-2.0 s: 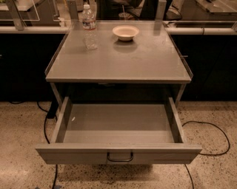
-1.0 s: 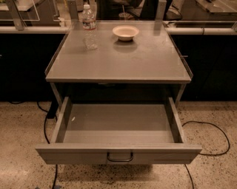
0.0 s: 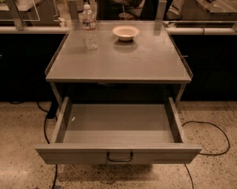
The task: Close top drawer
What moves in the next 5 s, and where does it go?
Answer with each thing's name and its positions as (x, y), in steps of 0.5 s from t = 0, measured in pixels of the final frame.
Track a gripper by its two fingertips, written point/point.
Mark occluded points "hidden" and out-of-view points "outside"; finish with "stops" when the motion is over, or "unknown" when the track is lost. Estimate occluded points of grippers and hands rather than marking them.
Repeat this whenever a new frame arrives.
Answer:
robot gripper with yellow fingers: outside outside outside (228, 161)/(236, 188) (226, 160)/(236, 188) (221, 163)/(236, 188) (210, 169)/(228, 188) (199, 171)/(219, 188) (192, 169)/(213, 188) (186, 162)/(208, 188) (184, 153)/(207, 188)

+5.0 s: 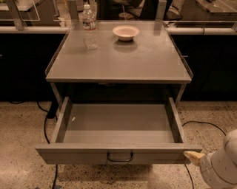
gray drawer with metal handle: (118, 129) (119, 126) (119, 124) (119, 123) (119, 120) (119, 119) (119, 118) (119, 119) (118, 121) stops
robot gripper with yellow fingers: (184, 153)/(207, 188) (184, 148)/(211, 188) (183, 146)/(211, 188) (185, 142)/(208, 188) (186, 130)/(204, 184) (184, 130)/(203, 185) (181, 126)/(203, 178) (182, 128)/(205, 181) (184, 133)/(210, 188) (186, 135)/(212, 188) (187, 137)/(214, 188)

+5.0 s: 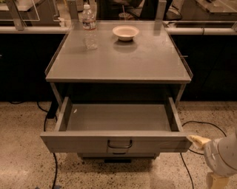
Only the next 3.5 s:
gray drawer with metal handle: (118, 121) (118, 121) (118, 121) (119, 117) (119, 113) (119, 109) (118, 106) (119, 104)
robot gripper with yellow fingers: (187, 137)/(214, 188) (185, 142)/(212, 188) (177, 142)/(205, 188) (178, 134)/(204, 179) (182, 124)/(202, 169) (183, 117)/(198, 160) (181, 113)/(193, 152) (181, 110)/(192, 149)

